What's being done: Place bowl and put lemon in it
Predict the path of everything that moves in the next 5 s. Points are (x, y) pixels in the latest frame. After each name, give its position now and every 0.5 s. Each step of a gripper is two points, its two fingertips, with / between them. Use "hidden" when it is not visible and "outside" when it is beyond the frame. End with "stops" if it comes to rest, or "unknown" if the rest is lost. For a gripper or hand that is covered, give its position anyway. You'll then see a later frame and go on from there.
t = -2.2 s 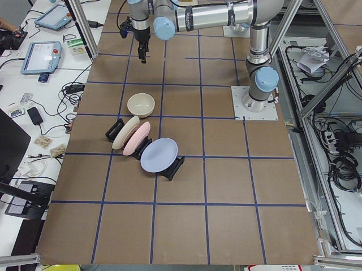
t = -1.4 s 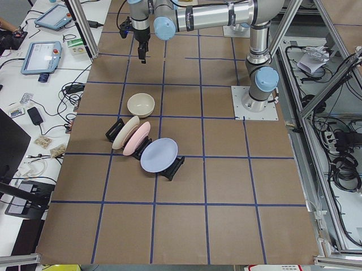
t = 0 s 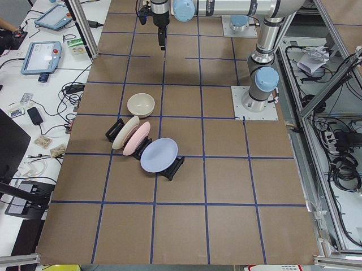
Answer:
cream bowl: (141, 105) (141, 105) (141, 105) (141, 105) (141, 105) (141, 105) (141, 105) (141, 104) (141, 99) (141, 91) (147, 67)
robot's left gripper: (164, 50)/(164, 39) (166, 50)/(167, 39) (165, 52)/(165, 41) (151, 72)/(151, 60) (143, 94)/(144, 81) (140, 108)/(142, 95) (139, 116)/(141, 103) (140, 118)/(141, 106) (140, 112)/(140, 112) (141, 104)/(141, 104) (147, 74)/(147, 74)
robot's right gripper: outside outside outside outside (154, 3)/outside (155, 6)/(155, 0) (155, 1)/outside outside outside outside outside

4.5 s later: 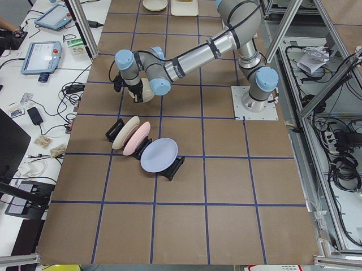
cream bowl: (141, 90) (148, 66) (154, 53) (159, 51) stops
yellow lemon: hidden hidden hidden hidden (167, 0) hidden hidden hidden (161, 47) (162, 49) (162, 52)
robot's left gripper: (142, 103)/(142, 103) (147, 73)/(147, 73) (153, 61)/(153, 61) (159, 61)/(159, 61) (161, 62)/(161, 62) (160, 63)/(160, 62) (156, 65)/(158, 55) (154, 62)/(156, 52) (156, 63)/(159, 52) (164, 54)/(166, 43) (162, 52)/(164, 41)
robot's right gripper: outside outside outside outside (165, 1)/outside (163, 12)/(165, 7) (158, 22)/(160, 18) (156, 37)/(158, 32) (157, 51)/(159, 46) (160, 55)/(161, 49) (161, 56)/(162, 51)

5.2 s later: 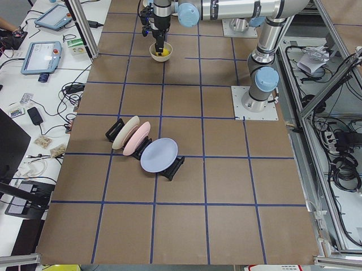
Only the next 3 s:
robot's right gripper: (160, 56)/(163, 49) (159, 51)/(162, 43) (160, 21)/(165, 13) outside outside stops

